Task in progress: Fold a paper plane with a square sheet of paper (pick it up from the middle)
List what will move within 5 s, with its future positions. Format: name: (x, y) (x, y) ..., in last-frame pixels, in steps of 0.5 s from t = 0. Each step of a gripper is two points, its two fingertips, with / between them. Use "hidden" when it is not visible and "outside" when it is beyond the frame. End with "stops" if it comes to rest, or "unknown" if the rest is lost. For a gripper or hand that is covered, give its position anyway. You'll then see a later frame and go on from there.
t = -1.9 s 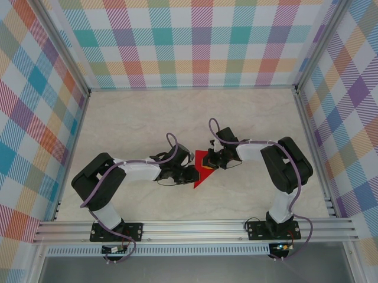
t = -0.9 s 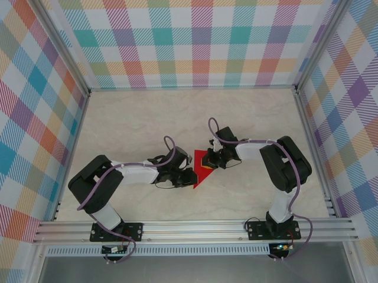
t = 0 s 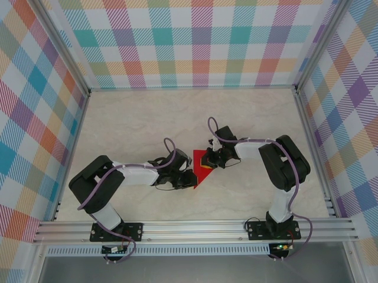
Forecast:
robot's left gripper: (195, 185)/(197, 184) (194, 188)/(196, 188) (195, 182)/(197, 181) (199, 176)/(200, 176) (199, 177)/(200, 177) (197, 184)/(197, 184) (193, 189)/(193, 189) (191, 180)/(192, 180) (196, 183)/(196, 183) stops

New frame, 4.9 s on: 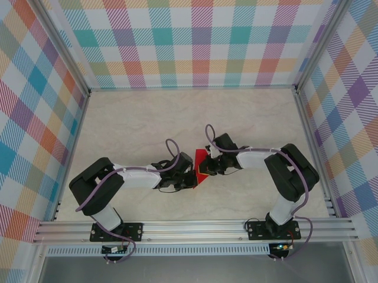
red folded paper: (204, 165) (204, 165) (204, 165) (203, 165) (203, 165) (203, 165) (203, 165) (202, 165) (202, 164) (201, 163) (196, 156)
robot's left gripper: (196, 184)/(196, 184) (196, 182)/(196, 182) (195, 182)/(195, 182) (194, 183)/(194, 183) (194, 183)/(194, 183) (194, 183)/(194, 183) (194, 183)/(194, 183) (188, 173)/(196, 171) (171, 176)/(185, 171) (167, 175)/(182, 168) (175, 170)/(187, 160)
robot's right gripper: (199, 172)/(199, 172) (199, 174)/(199, 174) (199, 173)/(199, 173) (199, 171)/(199, 171) (202, 162)/(203, 162) (208, 150)/(209, 150) (214, 145)/(215, 146) (209, 159)/(216, 163) (201, 163)/(207, 166) (199, 162)/(200, 162) (194, 151)/(194, 151)

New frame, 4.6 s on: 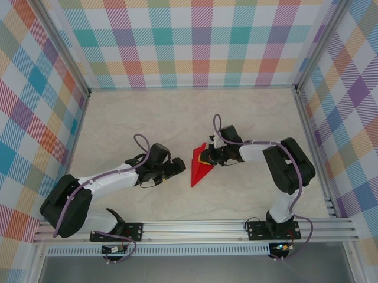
red folded paper: (201, 163) (195, 154) (192, 149) (191, 147) (180, 151) (161, 150) (167, 155) (174, 160) (174, 160) (174, 161) (177, 163)
robot's left gripper: (167, 176)/(182, 168) (179, 167)/(189, 157) (189, 157)/(193, 151) (187, 153)/(188, 152) (179, 155)/(180, 155) (158, 152)/(160, 152) (163, 159)/(165, 160) (173, 161)/(187, 163) (144, 166)/(163, 161) (134, 175)/(151, 165) (135, 175)/(153, 166)
robot's right gripper: (198, 160)/(199, 161) (193, 149)/(193, 150) (190, 146)/(191, 146) (190, 145)/(191, 146) (198, 143)/(208, 149) (211, 148)/(226, 153) (222, 151)/(239, 158) (225, 154)/(242, 161) (193, 162)/(211, 164) (168, 171)/(180, 173) (175, 177)/(187, 175)

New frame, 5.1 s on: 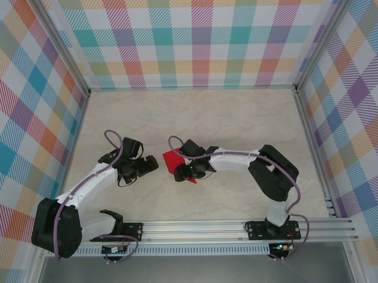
robot's left gripper: (136, 175)/(154, 166) (145, 173)/(161, 164) (154, 173)/(168, 164) (165, 176)/(177, 167) (171, 178)/(178, 171) (177, 173)/(182, 170) (182, 170)/(182, 170) (182, 167)/(182, 166) stops
robot's right gripper: (178, 178)/(189, 175) (178, 170)/(188, 169) (181, 169)/(191, 170) (183, 166)/(191, 170) (185, 165)/(192, 169) (185, 165)/(192, 169) (188, 162)/(201, 165) (196, 167)/(210, 159) (189, 179)/(197, 167) (184, 173)/(189, 163) (183, 173)/(187, 165)

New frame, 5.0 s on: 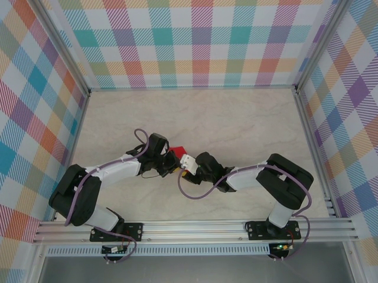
robot's left gripper: (181, 166)/(181, 166) (181, 166)/(181, 166) (166, 162)/(174, 156) (157, 169)/(169, 159) (157, 171)/(169, 161) (162, 167)/(174, 157) (169, 164)/(180, 156) (172, 162)/(183, 156) (173, 162)/(184, 155) (174, 161)/(184, 155) (180, 161)/(190, 155)
robot's right gripper: (183, 173)/(187, 165) (183, 169)/(185, 165) (185, 168)/(185, 167) (184, 168)/(184, 168) (184, 167)/(184, 167) (183, 166)/(183, 166) (184, 168)/(184, 168) (185, 166)/(185, 166) (186, 164)/(186, 164) (190, 165)/(190, 165) (190, 166)/(191, 167)

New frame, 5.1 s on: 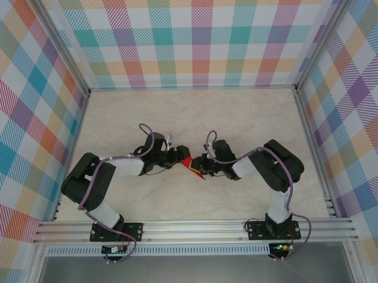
red folded paper: (190, 163) (191, 162) (191, 161) (190, 161) (189, 160) (188, 161) (186, 161) (186, 163) (181, 166) stops
robot's left gripper: (181, 160)/(191, 155) (181, 159)/(190, 152) (181, 159)/(189, 153) (183, 159)/(187, 154) (183, 159)/(187, 154) (182, 159)/(186, 154) (175, 157)/(181, 150) (162, 154)/(172, 146) (160, 166)/(171, 159) (164, 165)/(174, 159) (167, 167)/(176, 160)
robot's right gripper: (189, 166)/(191, 167) (190, 166)/(193, 166) (191, 165)/(197, 162) (189, 172)/(195, 165) (186, 171)/(192, 163) (186, 168)/(190, 163) (188, 163)/(188, 163) (188, 165)/(188, 165) (181, 167)/(181, 167) (178, 168)/(179, 168) (178, 171)/(178, 171)

